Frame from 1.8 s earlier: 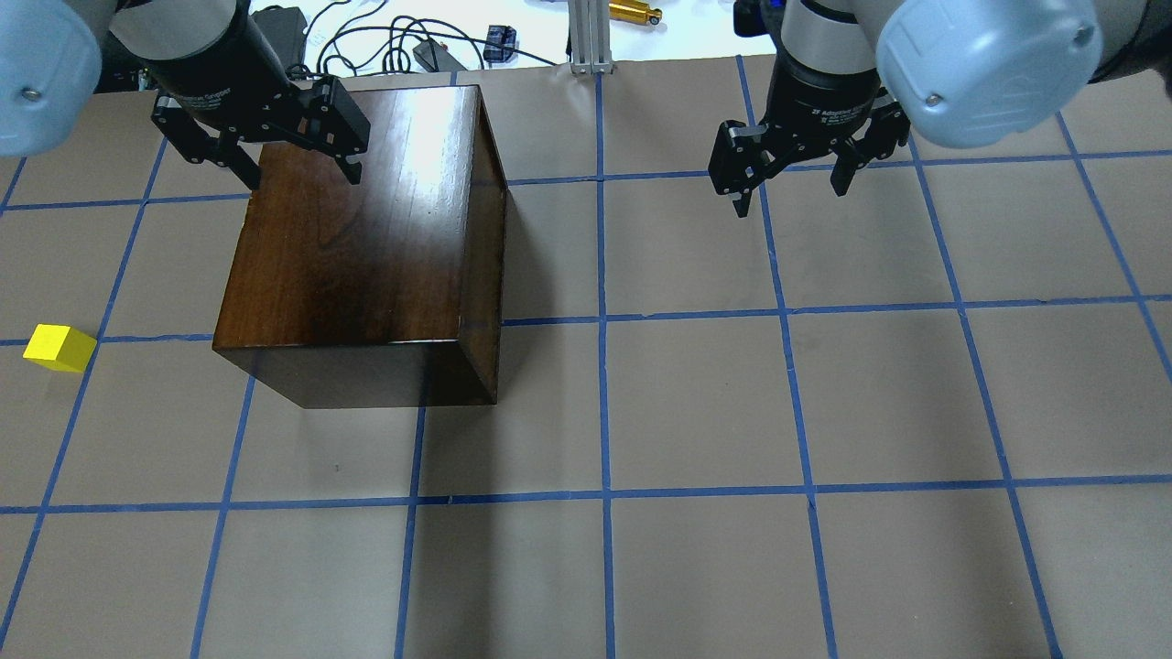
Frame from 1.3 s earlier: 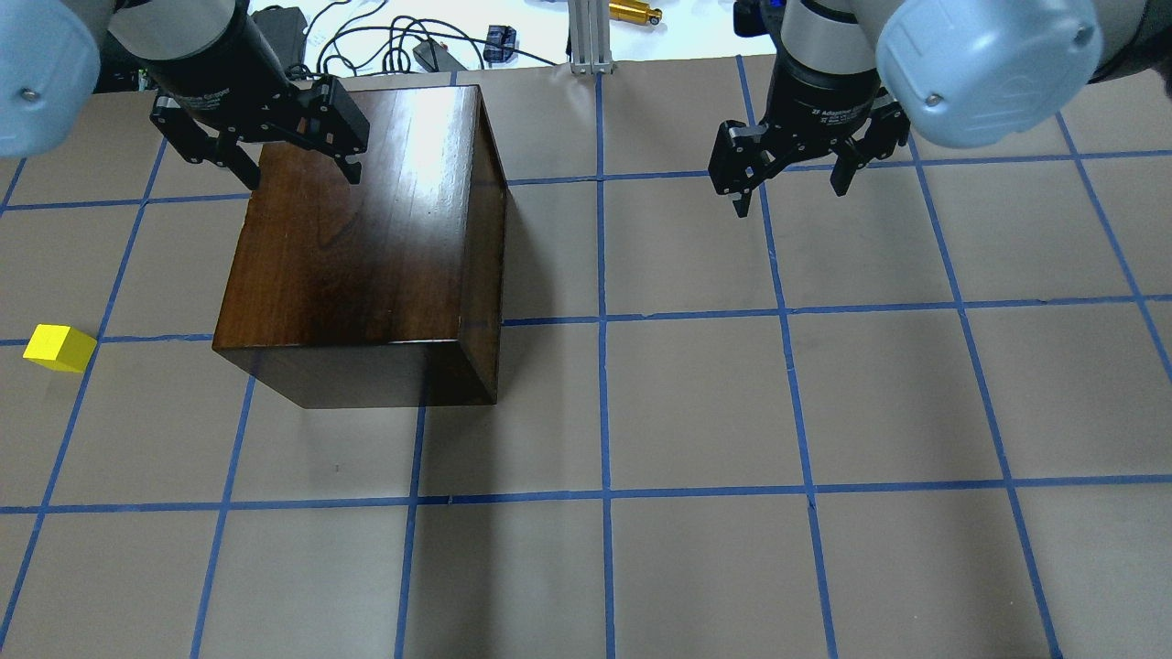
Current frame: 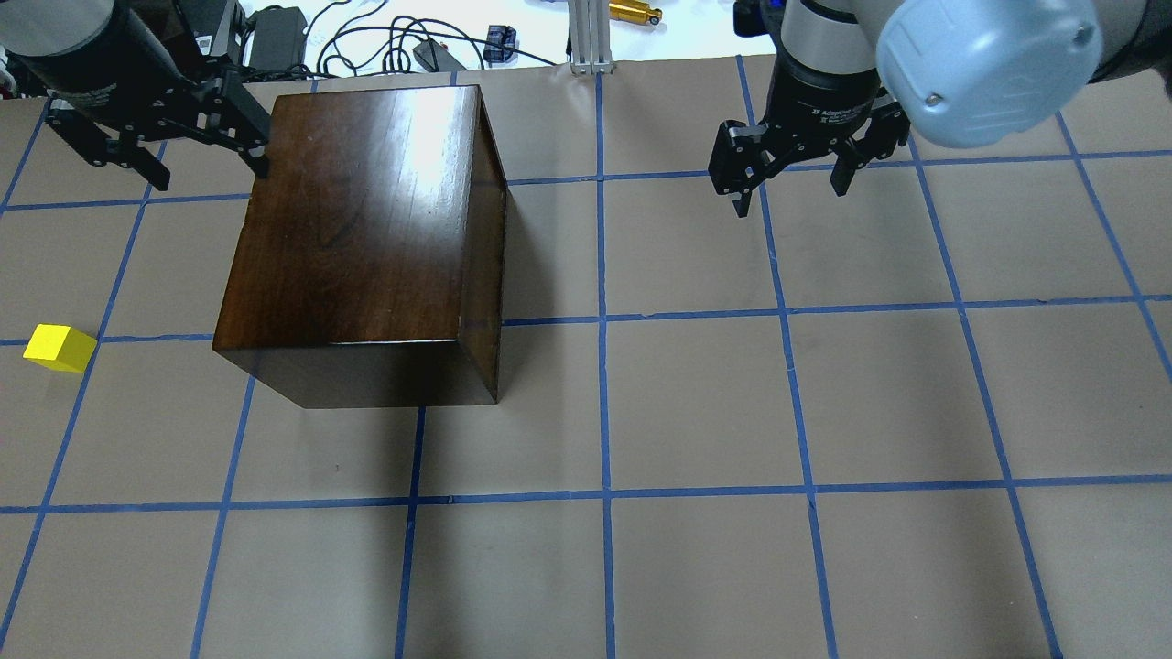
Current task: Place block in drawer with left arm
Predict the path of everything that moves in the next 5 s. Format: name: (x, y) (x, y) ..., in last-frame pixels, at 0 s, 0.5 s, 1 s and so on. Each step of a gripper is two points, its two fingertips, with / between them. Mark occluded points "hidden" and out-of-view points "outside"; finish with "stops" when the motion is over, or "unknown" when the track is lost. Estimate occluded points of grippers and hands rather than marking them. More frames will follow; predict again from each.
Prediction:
light wooden drawer with dark front: hidden hidden hidden hidden hidden hidden hidden (330, 245) (322, 245) (298, 247) (270, 249)
robot's left gripper: (169, 184)/(260, 171) (55, 215)/(142, 198) outside/(74, 229) (74, 251)/(131, 238) (147, 252)/(192, 237) (198, 250)/(238, 235) (222, 251)/(260, 236) (233, 255)/(270, 241) (226, 254)/(263, 241) (197, 258)/(235, 244) (161, 269)/(200, 257)

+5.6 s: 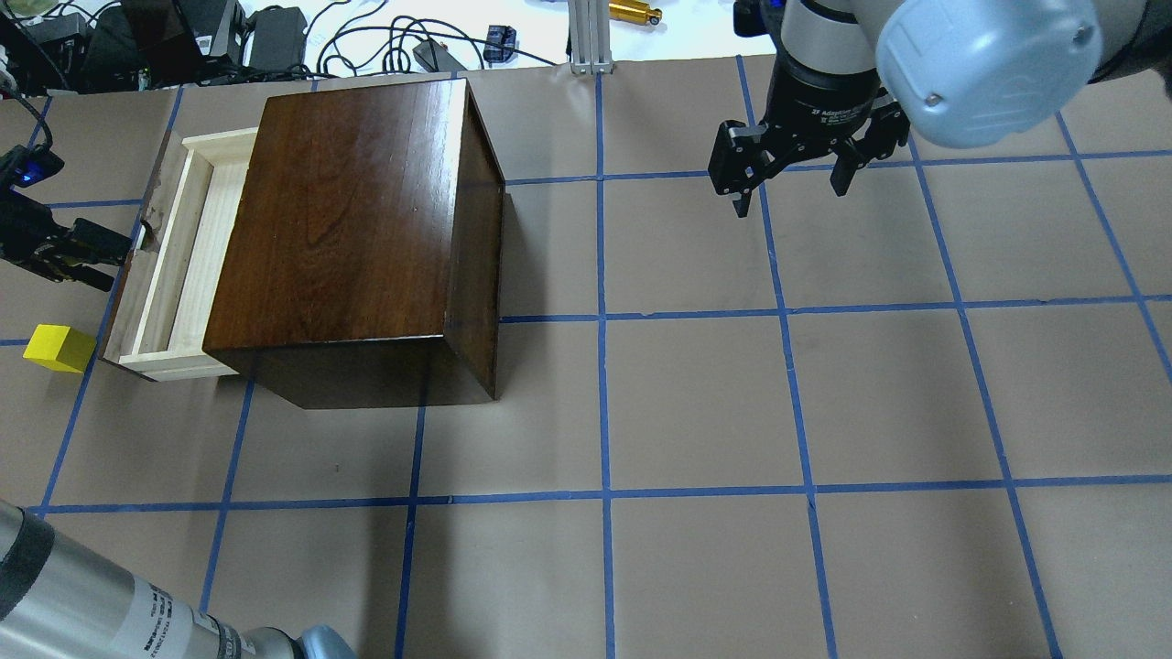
robot's left gripper: (115, 284)/(154, 272) (88, 280)/(129, 268) (33, 263)/(82, 252) outside/(27, 244) outside/(13, 262) (40, 263)/(125, 242) (159, 232)/(252, 211) (193, 227)/(288, 213) (221, 223)/(315, 211) (230, 222)/(323, 213) (168, 214)/(260, 206)

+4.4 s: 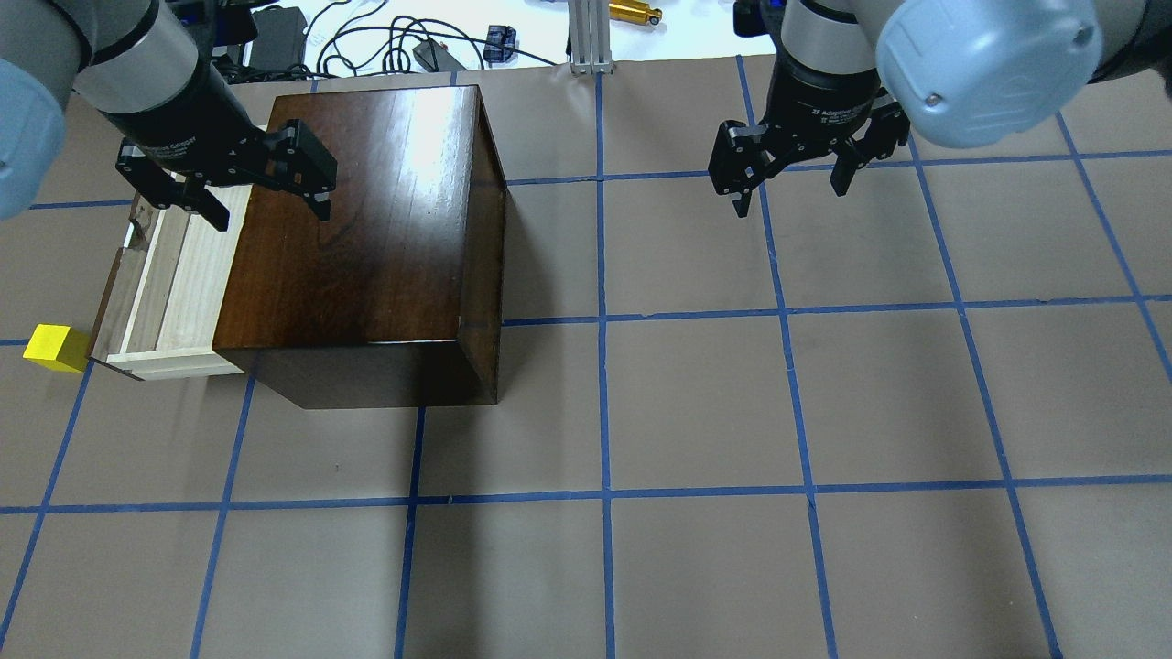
robot's left gripper: (231, 223)/(324, 213) (200, 215)/(293, 207) (67, 221)/(156, 223) outside/(14, 275) outside outside outside (38, 316)/outside (59, 322)/(19, 377) (77, 324)/(40, 377) (81, 328)/(52, 372)

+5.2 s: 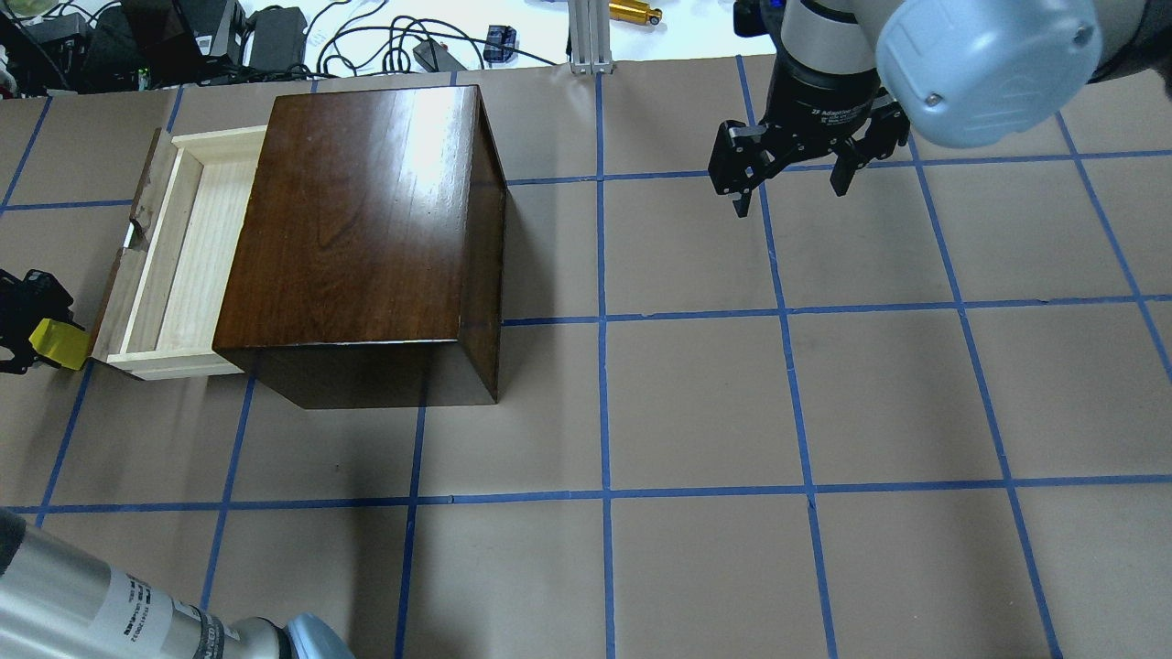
yellow block: (60, 344) (30, 308) (23, 255) (90, 221) (172, 220) (209, 243) stops
robot's left gripper: (79, 332)/(58, 363) (42, 295)/(24, 329) (23, 243)/(11, 282) (102, 198)/(100, 238) (189, 209)/(185, 245) (221, 231)/(216, 266) (208, 190)/(203, 252) (161, 180)/(171, 246) (122, 208)/(154, 267) (175, 217)/(236, 253) (259, 237)/(345, 239)

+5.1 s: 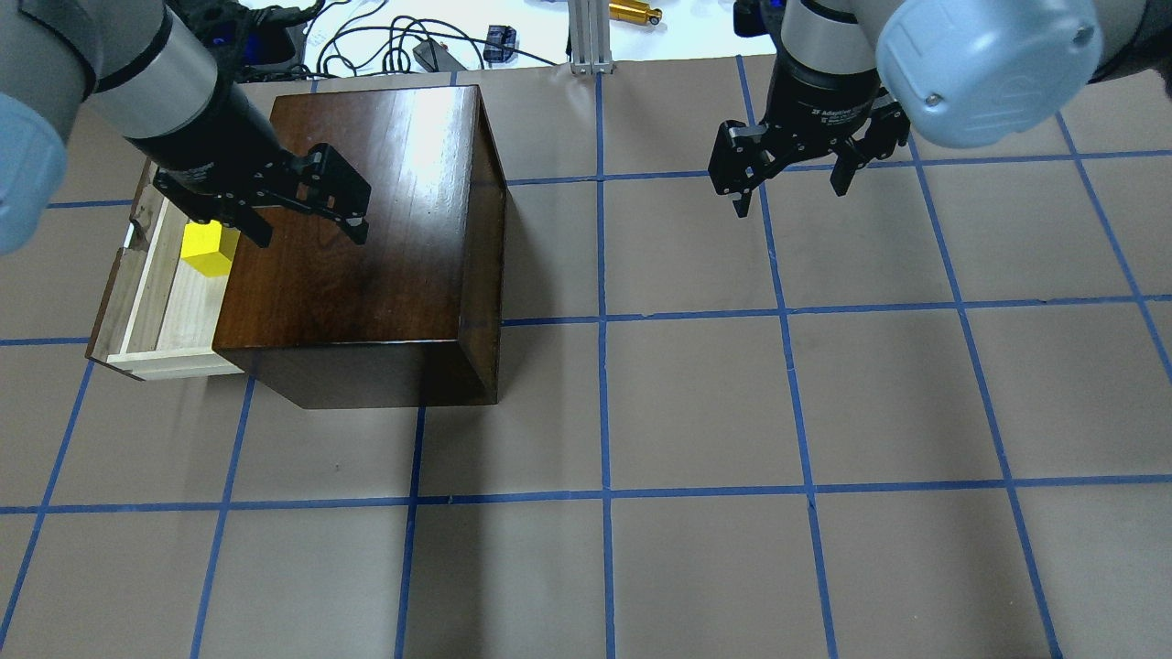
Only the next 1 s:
robot's left gripper: (270, 238)/(357, 236) (293, 235)/(385, 225) (295, 222)/(387, 213)

